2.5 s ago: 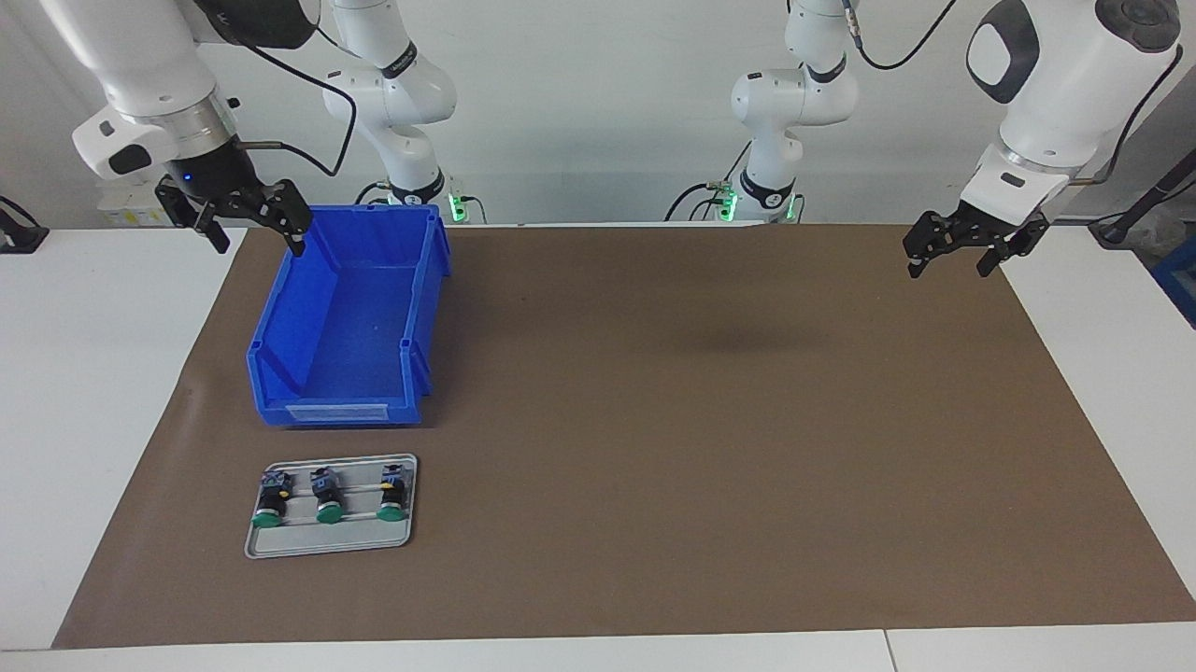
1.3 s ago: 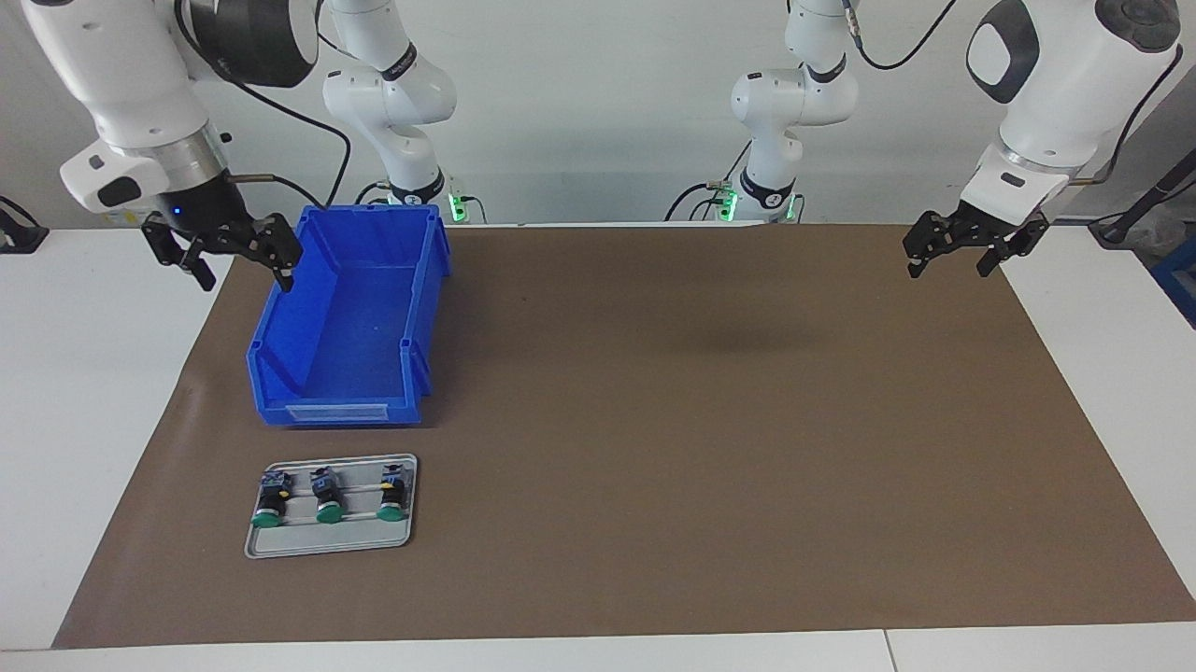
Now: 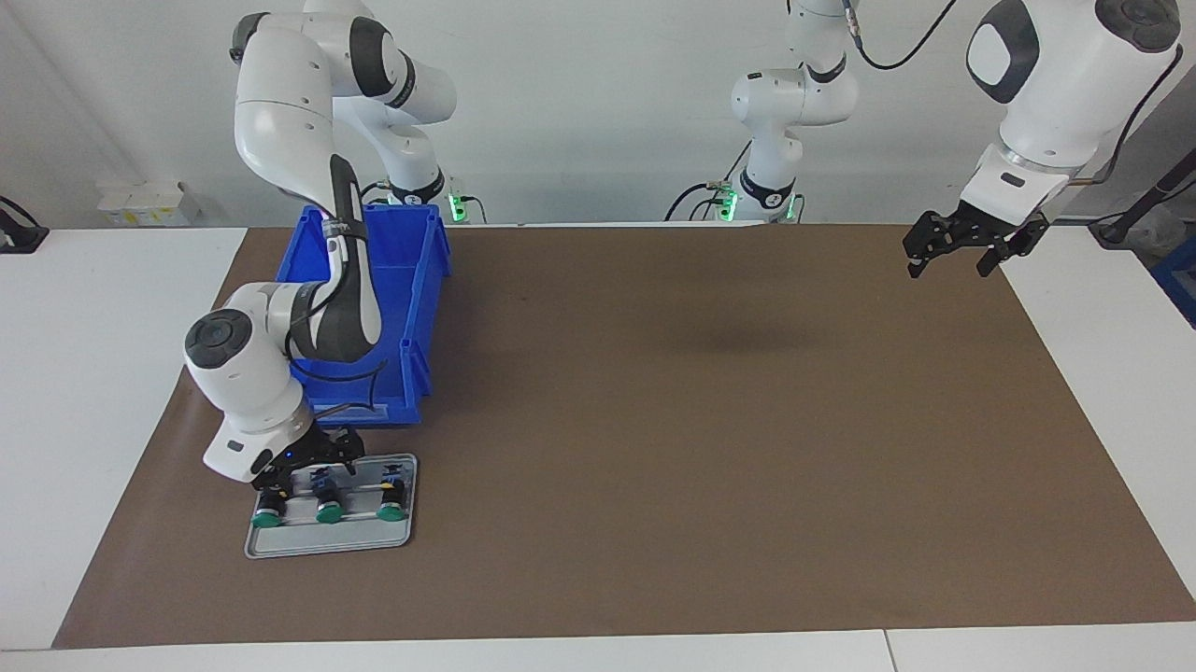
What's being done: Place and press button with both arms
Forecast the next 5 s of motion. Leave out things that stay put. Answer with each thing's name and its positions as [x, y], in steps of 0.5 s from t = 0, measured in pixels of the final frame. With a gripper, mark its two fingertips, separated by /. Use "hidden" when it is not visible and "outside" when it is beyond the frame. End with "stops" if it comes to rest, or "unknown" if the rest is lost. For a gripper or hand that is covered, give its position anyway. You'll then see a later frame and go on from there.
green-capped push button: [327, 495] [327, 495] [338, 489] [364, 451] [503, 379] [627, 352] [687, 361] [700, 364] stops
robot's left gripper: [919, 271]/[983, 269] [919, 271]/[983, 269] [919, 271]/[983, 269] [919, 271]/[983, 269] [919, 271]/[983, 269] [913, 271]/[978, 270] [908, 273]/[974, 273] [891, 275]/[957, 283] [881, 279]/[946, 293] [867, 298]/[931, 314] [787, 340]/[845, 365]
robot's right gripper: [292, 491]/[350, 472] [314, 486]/[338, 478] [333, 472]/[354, 470] [359, 420]/[376, 428] [516, 361]/[525, 376] [645, 344]/[649, 360] [710, 357]/[713, 370] [713, 359]/[716, 372] [717, 359]/[720, 375] [710, 334]/[724, 366] [616, 343]/[643, 375]

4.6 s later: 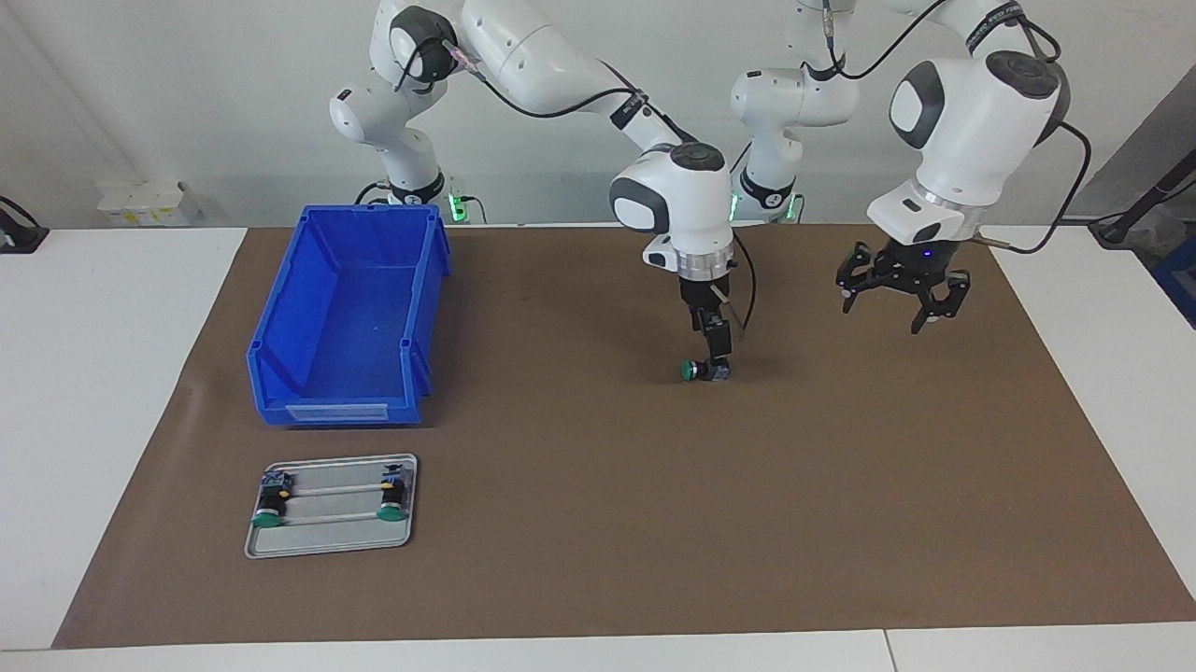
robot's left gripper: [849, 309]/[913, 328] [770, 350]/[822, 379] [735, 349]/[769, 382] [701, 348]/[729, 382] [690, 353]/[715, 386] [680, 356]/[704, 388] [680, 363]/[697, 387] [682, 368]/[693, 383] [687, 374]/[690, 379] stops
robot's right gripper: [698, 333]/[716, 365] [574, 347]/[605, 379] [417, 367]/[465, 392] [288, 331]/[345, 349] [218, 239]/[288, 249] [225, 223]/[294, 232] stops

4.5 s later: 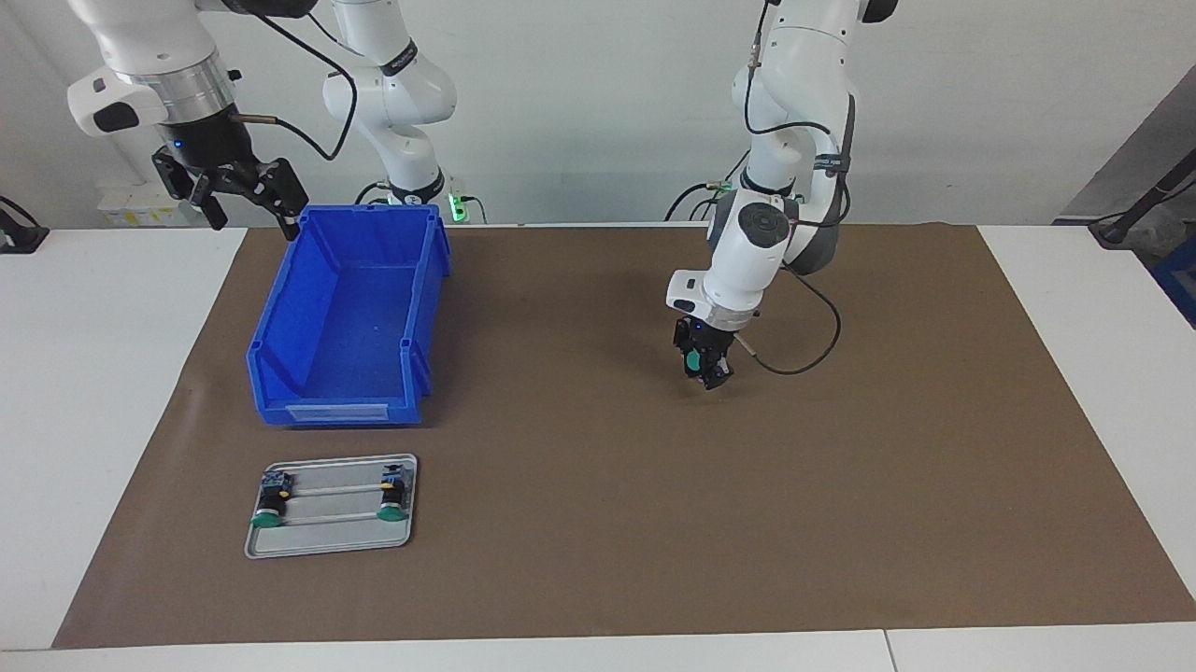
robot's left gripper: [688, 375]/[691, 378] [694, 373]/[697, 376] [700, 374]/[703, 378] [703, 376]/[706, 379] [701, 375]/[703, 379] [701, 372]/[703, 376] [693, 364]/[695, 369] [684, 359]/[685, 363] [679, 355]/[681, 359] stops

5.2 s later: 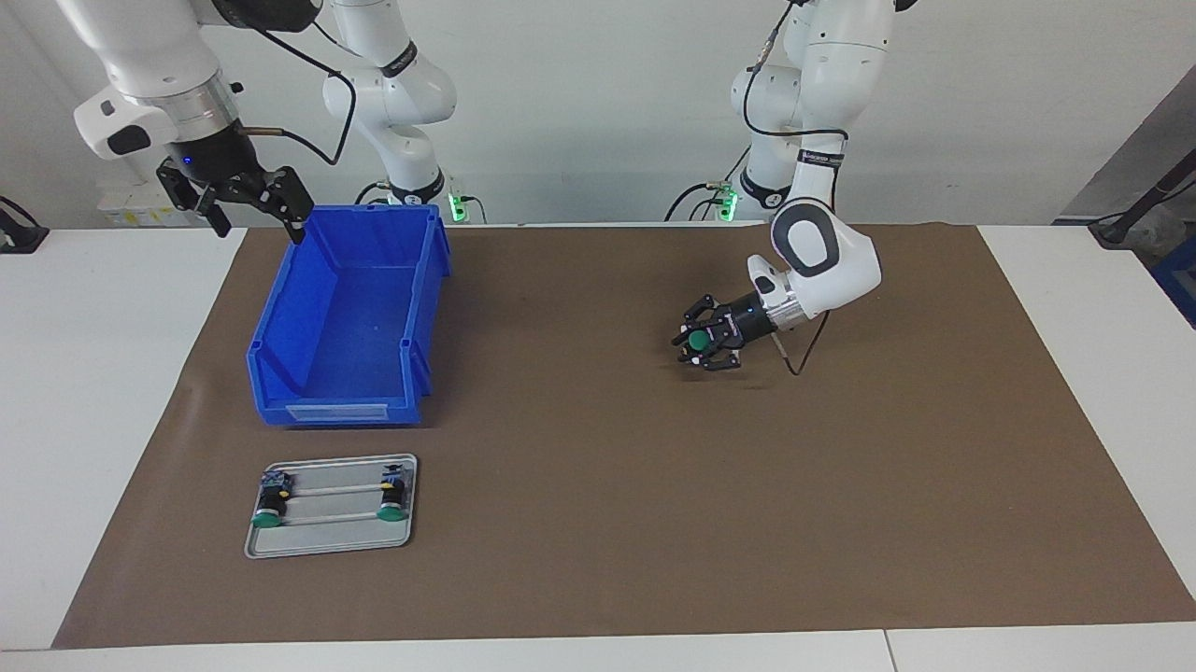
robot's left gripper: [674, 345]/[680, 362] [674, 335]/[688, 371] [674, 333]/[690, 372] [671, 335]/[692, 377] [676, 338]/[702, 382] [685, 326]/[714, 369] [688, 326]/[728, 355] [685, 323]/[709, 334] [697, 321]/[705, 324] [698, 326]/[704, 329] [694, 331]/[700, 333]

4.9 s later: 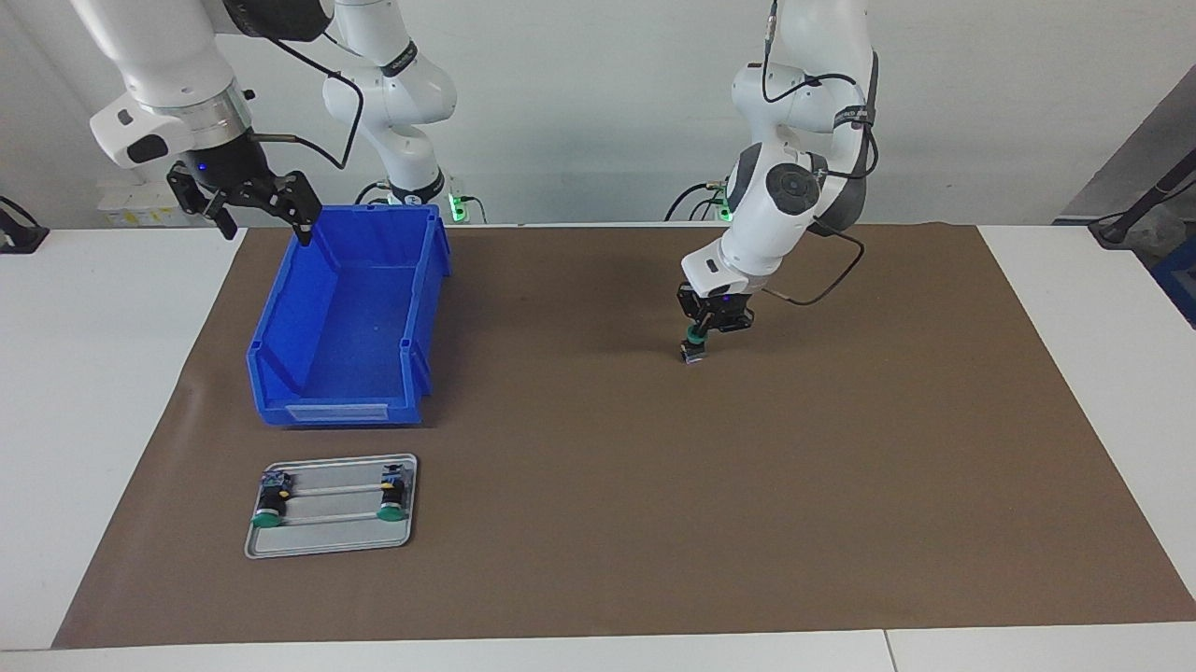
robot's left gripper: [695, 330]/[701, 333] [695, 332]/[700, 335] [693, 331]/[700, 334] [742, 317]/[752, 320] [833, 324]/[847, 327] [876, 296]/[898, 299] [889, 285]/[919, 288] [883, 286]/[948, 292] stops
robot's right gripper: [235, 234]/[305, 241] [235, 235]/[305, 241] [235, 235]/[305, 241] [235, 235]/[305, 241] [236, 234]/[305, 241] [236, 234]/[305, 241] [236, 234]/[306, 241] [236, 234]/[306, 241] [236, 234]/[306, 241] [236, 235]/[306, 241] [272, 248]/[339, 249]

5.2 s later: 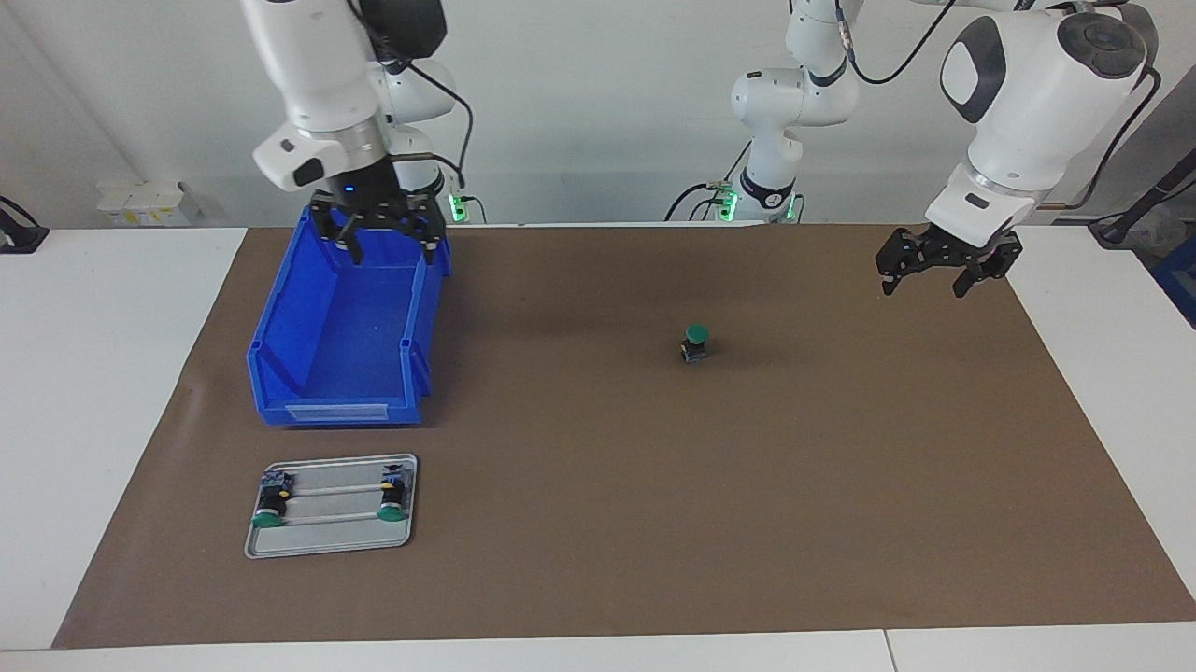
green-capped push button: [695, 343] [695, 343] [695, 343] [695, 343] [692, 346] [652, 358] [485, 371] [356, 366] [356, 348] stops
robot's right gripper: [362, 260]/[428, 261] [611, 305]/[666, 306] [680, 342]/[731, 339] [677, 345]/[721, 343] [686, 348]/[705, 348] [652, 361]/[673, 362] [482, 371]/[507, 371] [344, 374]/[368, 370] [348, 350]/[369, 347] [356, 342]/[382, 338] [338, 339]/[391, 333]

